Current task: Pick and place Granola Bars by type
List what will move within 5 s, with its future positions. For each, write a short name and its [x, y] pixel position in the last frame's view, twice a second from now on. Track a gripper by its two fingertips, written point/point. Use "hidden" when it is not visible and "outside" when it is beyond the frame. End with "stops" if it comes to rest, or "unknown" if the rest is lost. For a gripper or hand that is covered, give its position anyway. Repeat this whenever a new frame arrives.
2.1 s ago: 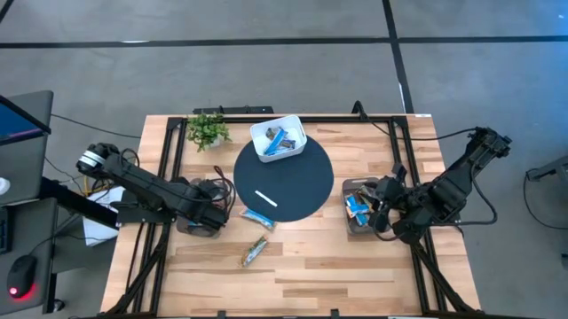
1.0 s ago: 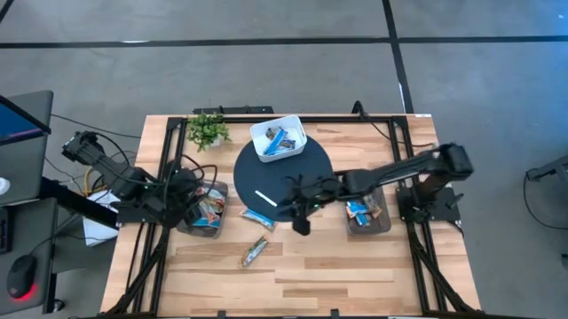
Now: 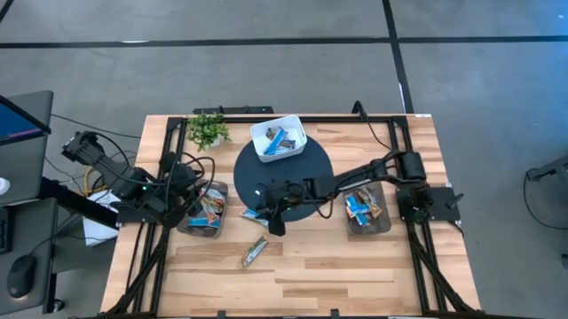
blue granola bar: [257, 218] [257, 218] [258, 219] [258, 218] [259, 218] [261, 217] [263, 216] [286, 206] [320, 198] [349, 192] [360, 197]
robot's right gripper: [256, 218]/[255, 211] [256, 225]/[256, 217] [258, 222]/[259, 212] [262, 224]/[262, 215] [263, 221]/[263, 216] [257, 221]/[257, 219] [263, 220]/[263, 219] [292, 208]/[292, 207] [325, 205]/[325, 204] [357, 196]/[357, 195] [369, 203]/[370, 202]

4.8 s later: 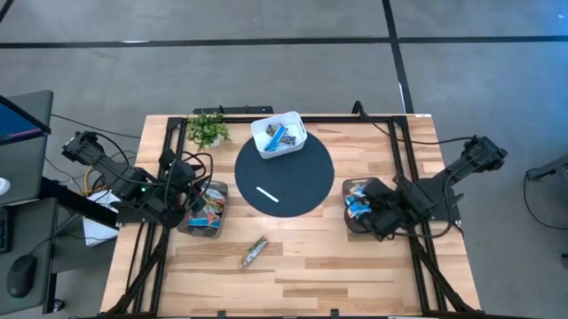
blue granola bar: [361, 196] [359, 198] hidden hidden hidden hidden hidden hidden [351, 202] stops
gold granola bar: [254, 252] [254, 252] [254, 252] [254, 252] [254, 252] [253, 253] [253, 258] [263, 251] [272, 244] [276, 241] [276, 240]
robot's left gripper: [205, 166]/[210, 175] [206, 166]/[212, 174] [210, 179]/[215, 188] [224, 200]/[227, 210] [238, 236]/[239, 246] [244, 263]/[244, 272] [245, 263]/[245, 273] [241, 248]/[242, 256] [268, 232]/[269, 238] [273, 225]/[273, 233] [248, 205]/[249, 213]
robot's right gripper: [372, 201]/[372, 200] [369, 202]/[371, 201] [355, 206]/[362, 199] [331, 214]/[334, 203] [326, 217]/[327, 206] [329, 219]/[329, 208] [331, 224]/[331, 214] [333, 226]/[333, 216] [334, 225]/[334, 215] [319, 230]/[318, 219] [286, 241]/[285, 231]

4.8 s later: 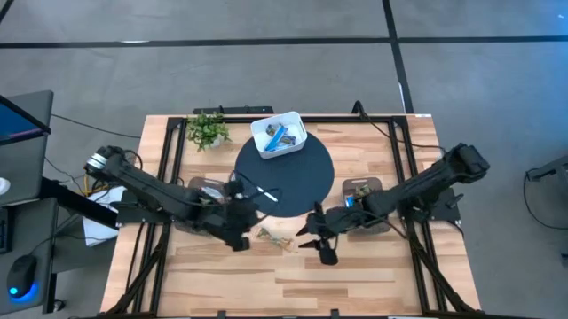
gold granola bar: [276, 240] [277, 239] [278, 237] [278, 237] [278, 237] [278, 235] [282, 228] [306, 206] [352, 195] hidden hidden
robot's left gripper: [260, 210]/[261, 218] [233, 197]/[234, 205] [220, 201]/[219, 209] [218, 206]/[218, 213] [219, 200]/[218, 208] [218, 198]/[219, 205] [218, 197]/[218, 204] [218, 196]/[219, 203] [219, 194]/[220, 201] [219, 193]/[220, 201] [219, 198]/[220, 206]
robot's right gripper: [299, 245]/[297, 235] [274, 244]/[274, 235] [267, 238]/[271, 229] [270, 242]/[274, 233] [275, 243]/[278, 234] [280, 237]/[282, 232] [277, 234]/[278, 231] [312, 208]/[313, 205] [353, 198]/[355, 196] [360, 204]/[363, 202] [362, 201]/[370, 196]

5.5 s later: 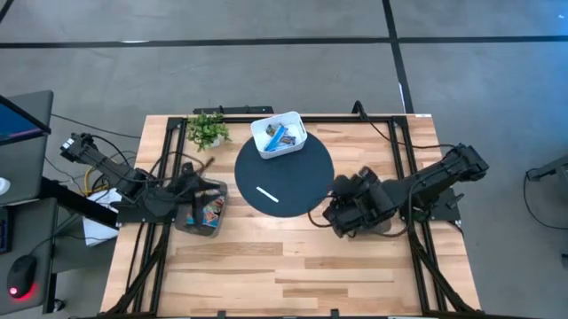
robot's left gripper: [222, 189]/[223, 196] [223, 170]/[226, 176] [233, 169]/[235, 176] [230, 170]/[232, 177] [226, 169]/[227, 176] [226, 166]/[227, 172] [225, 168]/[226, 174] [226, 171]/[227, 177] [227, 172]/[228, 178] [229, 178]/[230, 185] [225, 177]/[226, 183]
robot's right gripper: [333, 193]/[342, 183] [339, 155]/[347, 145] [337, 168]/[339, 160] [348, 163]/[349, 156] [351, 149]/[353, 142] [361, 159]/[363, 153] [361, 171]/[362, 165] [356, 176]/[357, 171] [356, 174]/[358, 169] [355, 187]/[355, 180] [356, 191]/[355, 183]

